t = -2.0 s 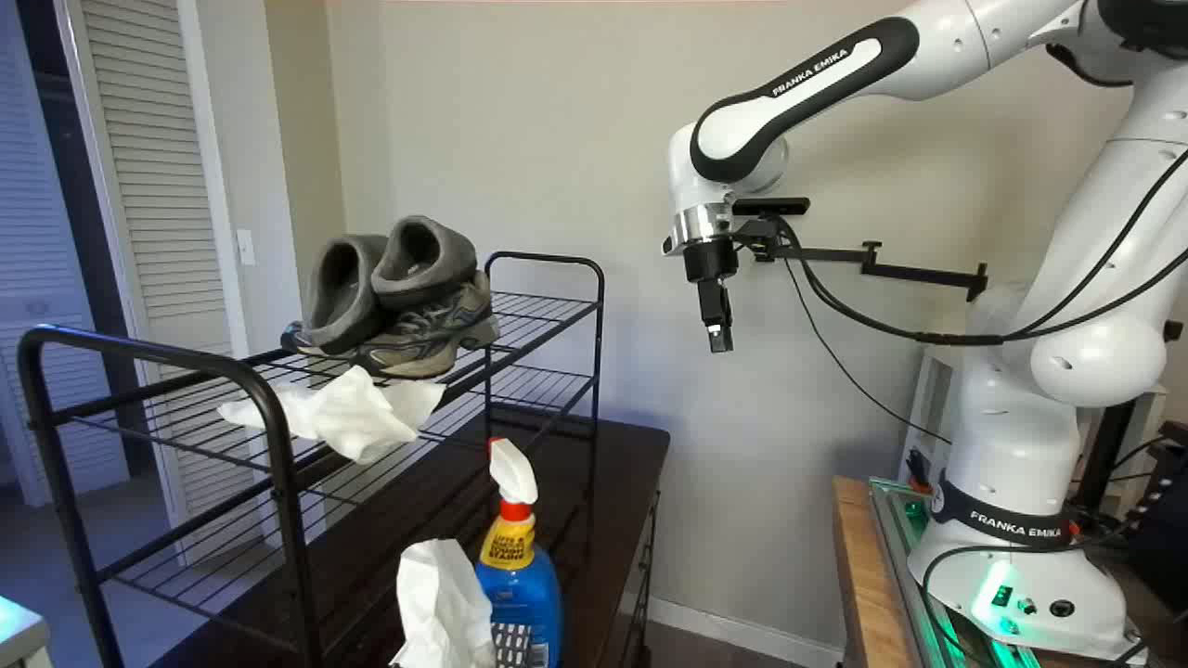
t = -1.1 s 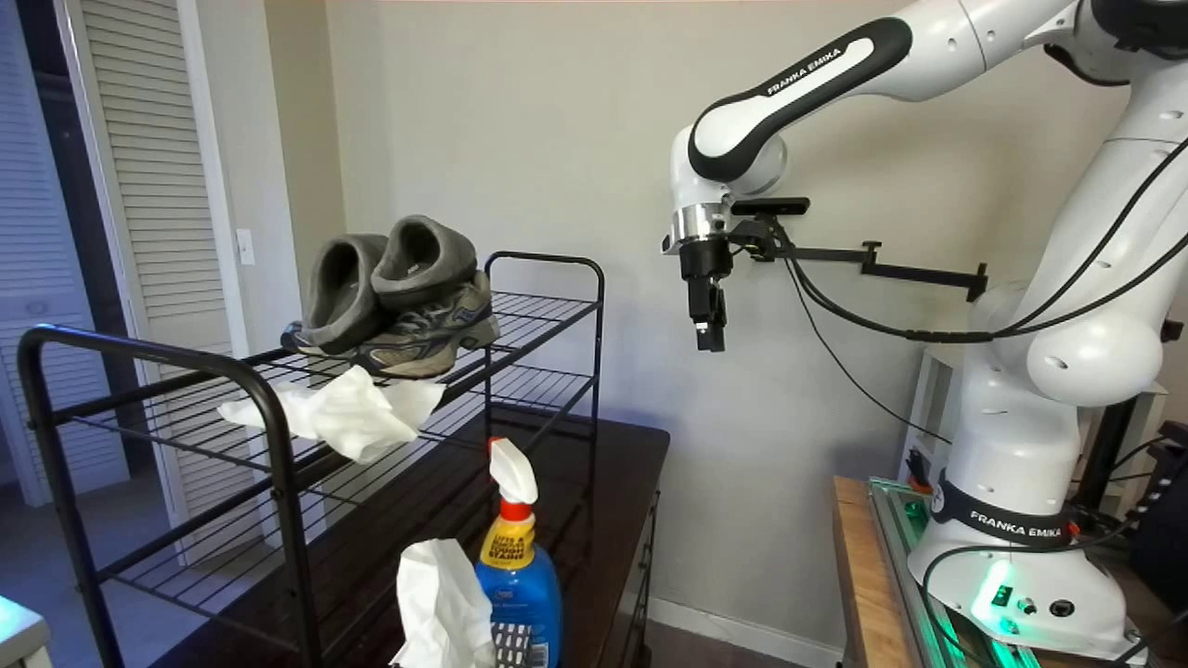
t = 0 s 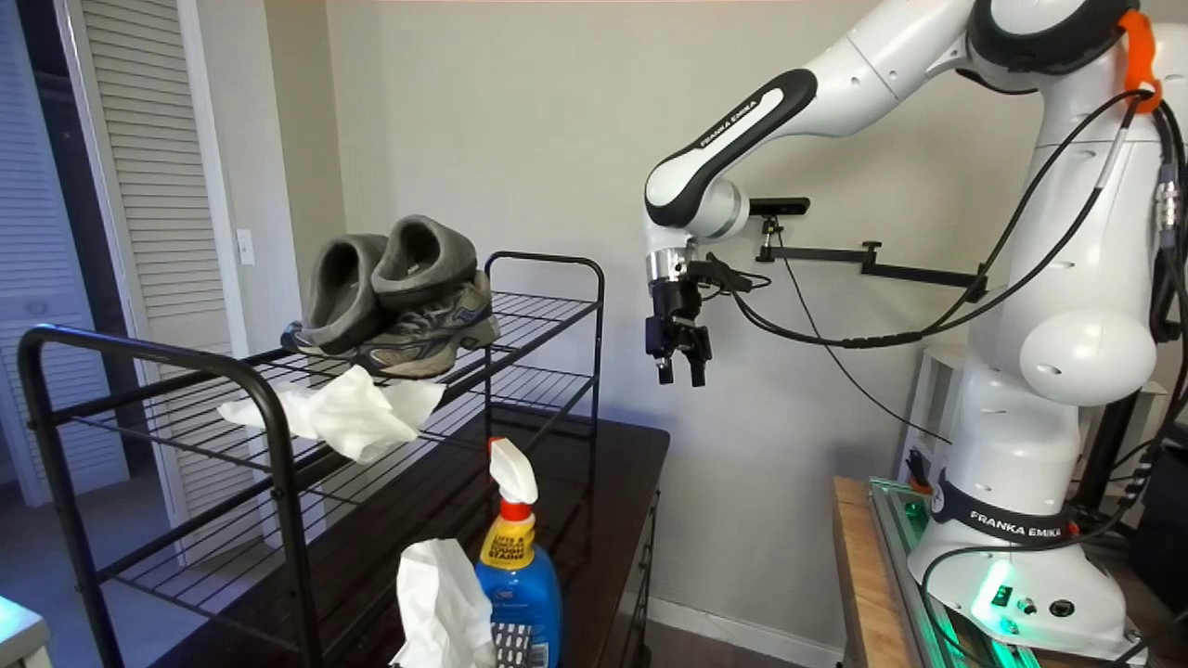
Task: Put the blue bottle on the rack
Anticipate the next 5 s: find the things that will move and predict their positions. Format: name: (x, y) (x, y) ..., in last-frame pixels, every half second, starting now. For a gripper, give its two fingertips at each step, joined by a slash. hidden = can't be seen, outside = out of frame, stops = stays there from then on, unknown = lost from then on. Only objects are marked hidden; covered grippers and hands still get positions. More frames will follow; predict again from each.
gripper: (699, 386)/(669, 385) (703, 407)/(670, 407) (709, 420)/(675, 421) (717, 430)/(680, 434) (721, 436)/(684, 442) (721, 437)/(683, 443) (718, 446)/(677, 456) (729, 446)/(686, 465) (731, 436)/(686, 456) (706, 428)/(655, 435) (690, 440)/(638, 437)

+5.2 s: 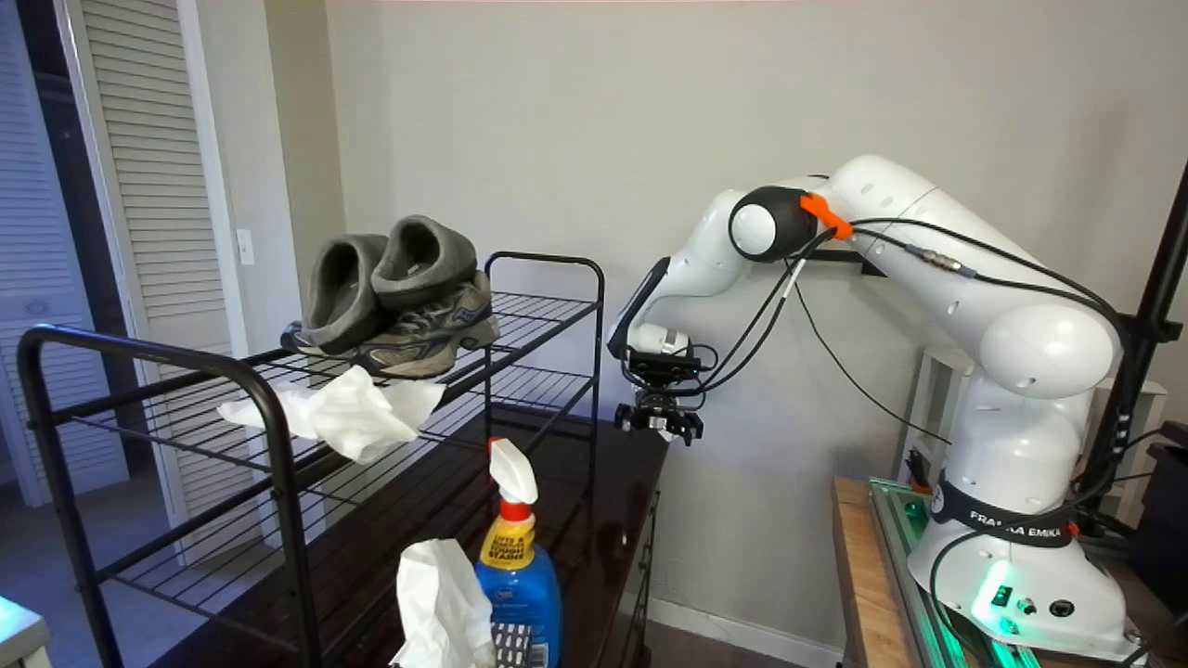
gripper: (690, 442)/(638, 437) (689, 446)/(637, 441) (694, 464)/(640, 457) (699, 482)/(643, 475) (690, 484)/(633, 475) (682, 505)/(623, 495) (679, 513)/(618, 501) (674, 510)/(613, 495) (647, 520)/(588, 498) (650, 533)/(588, 506) (627, 555)/(563, 525)

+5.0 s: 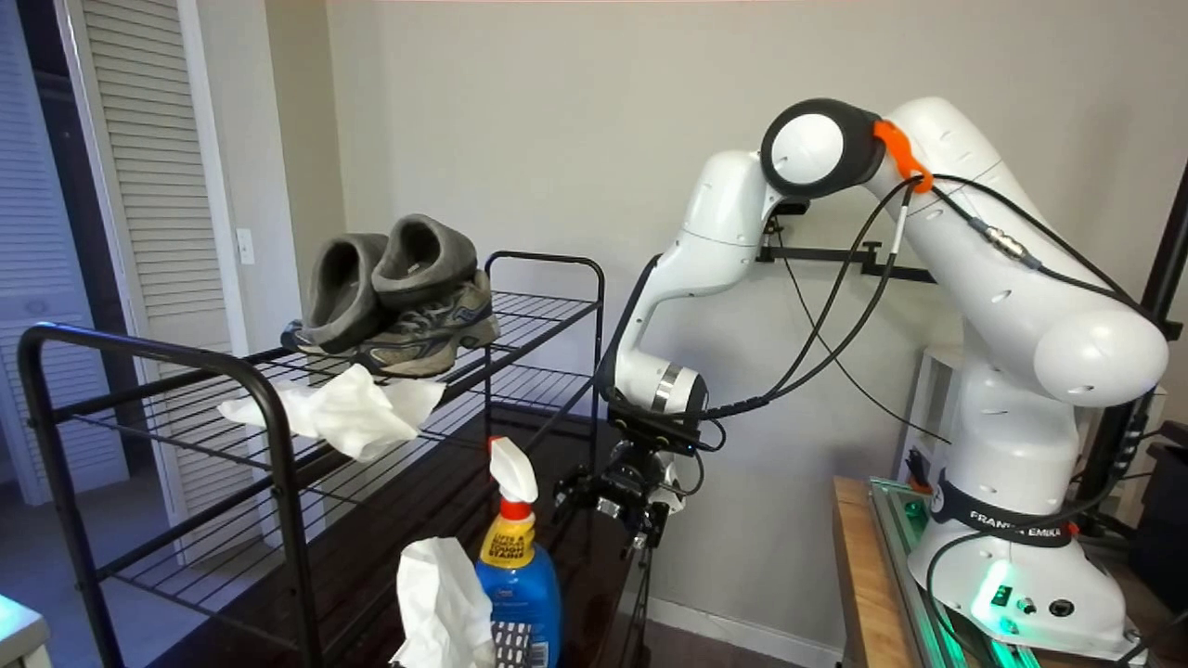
blue spray bottle: (516, 586) (516, 586) (516, 586) (516, 586) (516, 586) (516, 586) (517, 586) (523, 580) (536, 566) (558, 550) (583, 526)
gripper: (627, 555)/(563, 525) (614, 546)/(551, 518) (588, 535)/(533, 504) (584, 547)/(528, 514) (572, 560)/(514, 523) (530, 556)/(476, 512) (523, 578)/(476, 538) (503, 570)/(480, 551) (510, 565)/(488, 548) (547, 542)/(525, 528) (576, 517)/(550, 508)

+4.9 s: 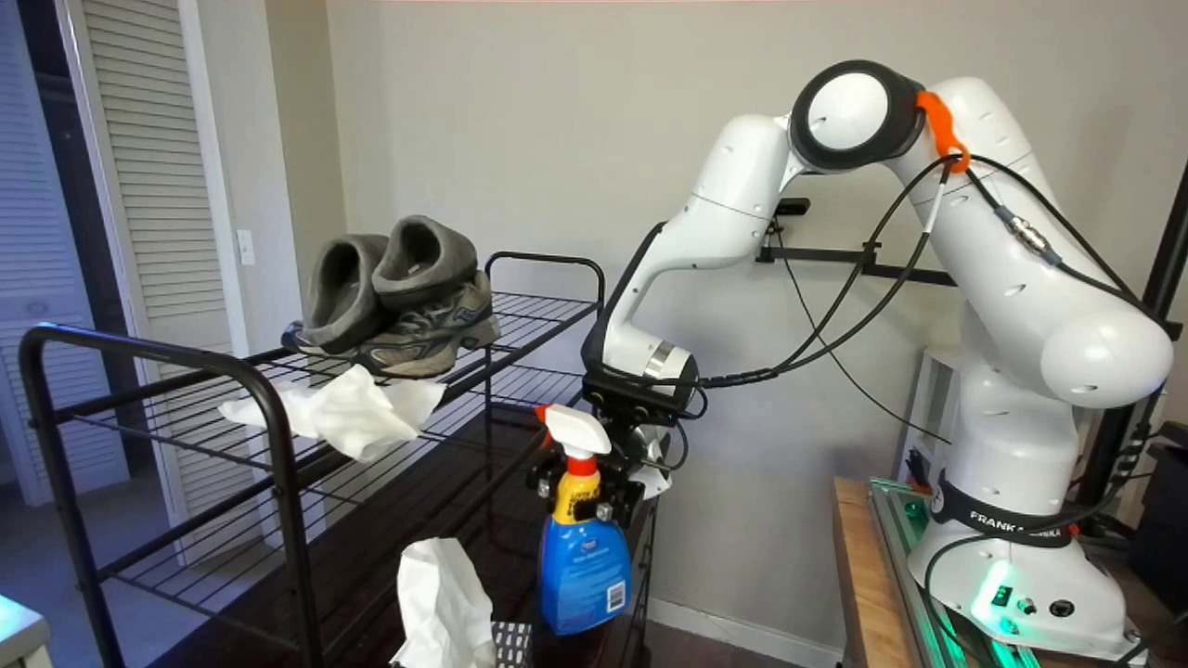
blue spray bottle: (583, 536) (582, 504) (581, 492) (575, 472) (559, 409) (561, 378) (562, 373) (564, 316) (564, 271) (557, 269) (543, 255)
gripper: (575, 527)/(549, 517) (570, 478)/(545, 471) (572, 487)/(547, 480) (561, 461)/(538, 452) (546, 386)/(524, 377) (550, 356)/(528, 347) (545, 368)/(526, 359) (544, 299)/(529, 289) (543, 245)/(532, 238) (535, 239)/(526, 233) (523, 213)/(518, 207)

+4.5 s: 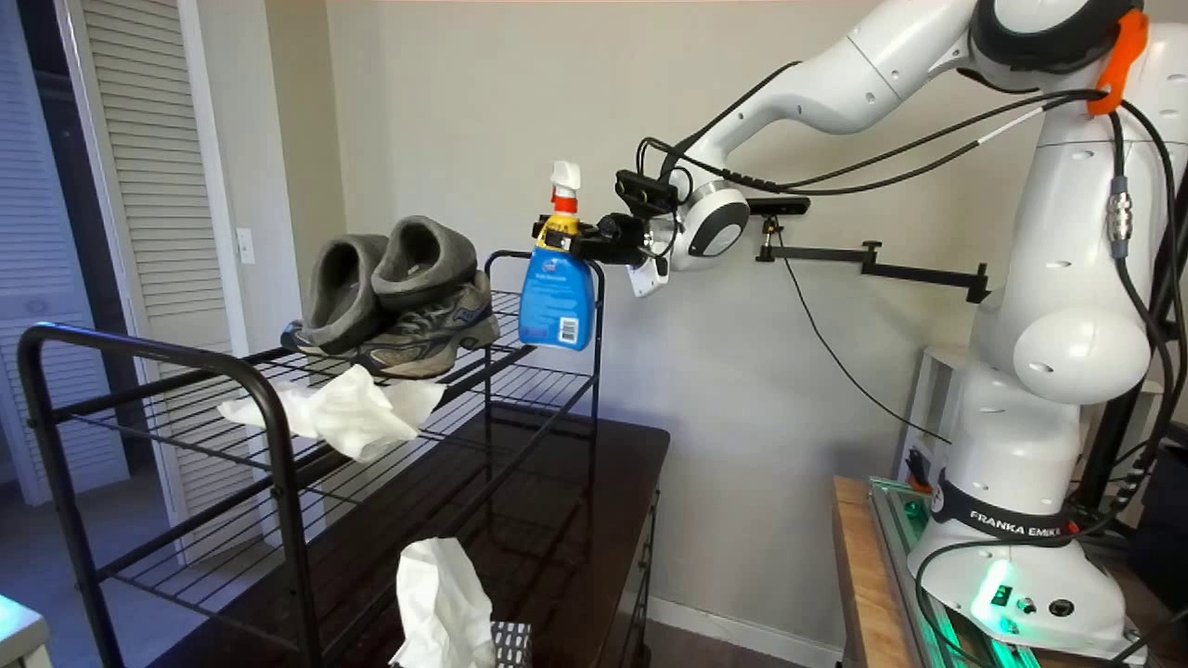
blue spray bottle: (557, 269) (542, 254) (528, 239) (514, 223) (514, 226) (515, 249) (514, 254) (517, 254) stops
gripper: (535, 240)/(526, 234) (521, 209)/(516, 203) (500, 183)/(500, 177) (487, 194)/(488, 190) (489, 183)/(492, 180) (487, 225)/(491, 220) (485, 224)/(492, 219) (484, 205)/(501, 194) (489, 210)/(507, 196) (498, 219)/(516, 203) (511, 234)/(529, 218)

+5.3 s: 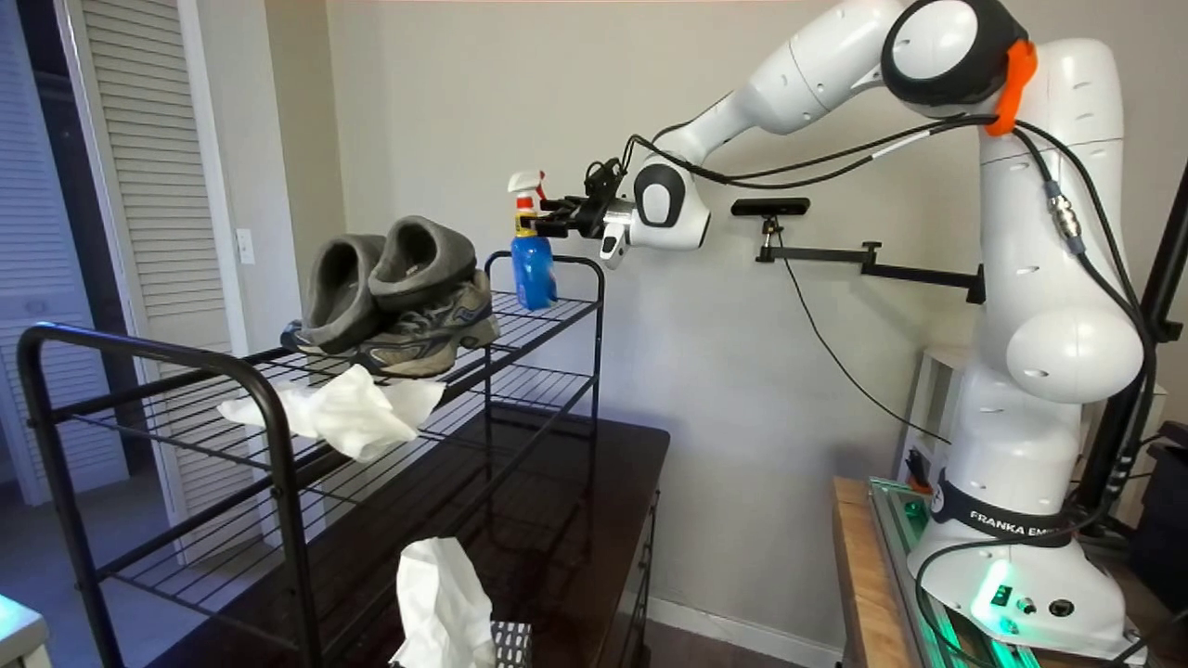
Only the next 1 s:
blue spray bottle: (531, 250) (534, 250) (509, 273)
gripper: (521, 223)/(539, 207) (534, 213)/(552, 198) (544, 190)/(561, 176)

